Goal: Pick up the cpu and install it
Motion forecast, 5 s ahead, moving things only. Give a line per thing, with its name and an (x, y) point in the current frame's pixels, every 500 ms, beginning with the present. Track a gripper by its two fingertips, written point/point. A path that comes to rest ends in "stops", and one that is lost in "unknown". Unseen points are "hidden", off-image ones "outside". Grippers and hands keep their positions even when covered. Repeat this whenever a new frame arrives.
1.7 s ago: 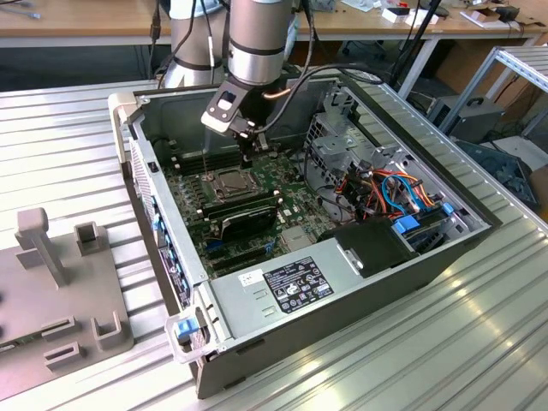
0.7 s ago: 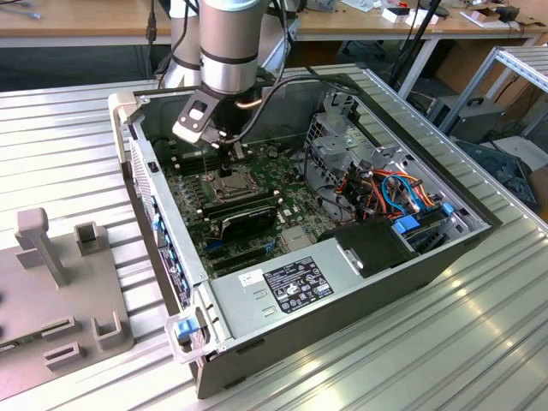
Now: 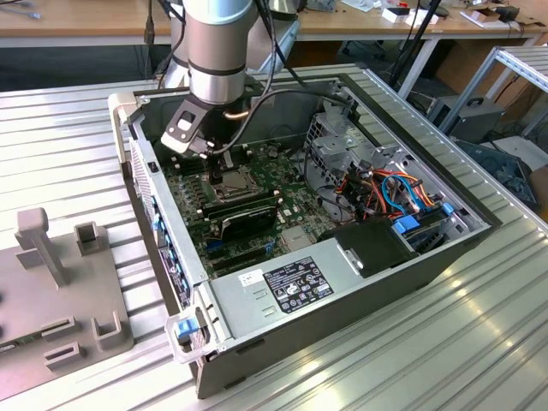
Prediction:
gripper: (216, 181)/(216, 181) (216, 183)/(216, 183) (216, 185)/(216, 185) (216, 186)/(216, 186) (216, 186)/(216, 186) (216, 186)/(216, 186) (216, 184)/(216, 183) (216, 181)/(216, 181) (221, 181)/(220, 180) (229, 179)/(229, 178) (234, 177)/(234, 177)

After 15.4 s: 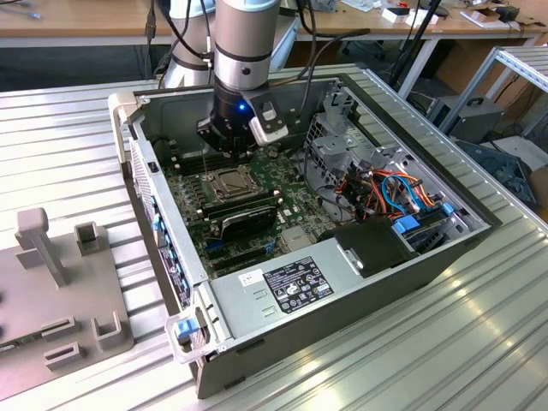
gripper: (234, 164)/(233, 164) (233, 163)/(233, 164) (232, 163)/(232, 163) (232, 163)/(232, 163) (232, 163)/(232, 163) (232, 163)/(232, 163) (225, 166)/(225, 166) (221, 167)/(220, 167) (220, 165)/(220, 165) stops

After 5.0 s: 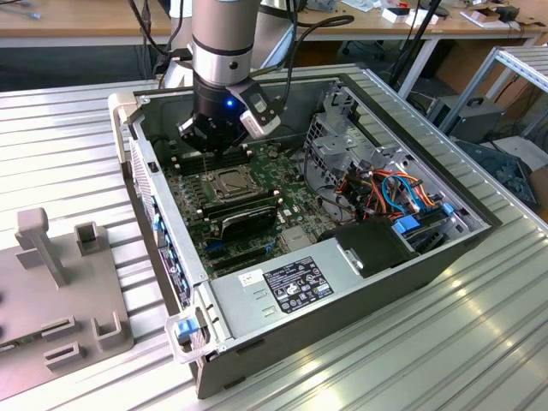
gripper: (217, 162)/(217, 162) (212, 163)/(212, 163) (207, 165)/(207, 165) (197, 166)/(197, 167) (195, 165)/(195, 165) (194, 161)/(194, 161) (194, 159)/(193, 160) (193, 158)/(193, 158) stops

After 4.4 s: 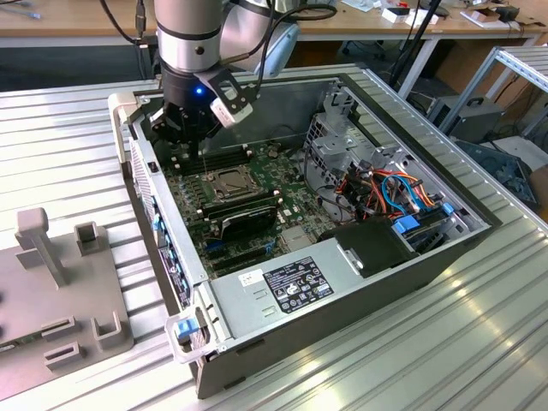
metal CPU socket lever: (205, 163) (205, 163) (205, 163) (205, 163) (206, 162) (211, 161) (219, 162) stops
gripper: (193, 155)/(192, 155) (193, 154)/(193, 154) (194, 153)/(194, 153) (198, 152)/(197, 152) (202, 152)/(201, 152) (209, 150)/(208, 150) (216, 149)/(216, 149) (225, 147)/(225, 148) (230, 147)/(230, 147) (230, 147)/(230, 147) (229, 152)/(229, 152)

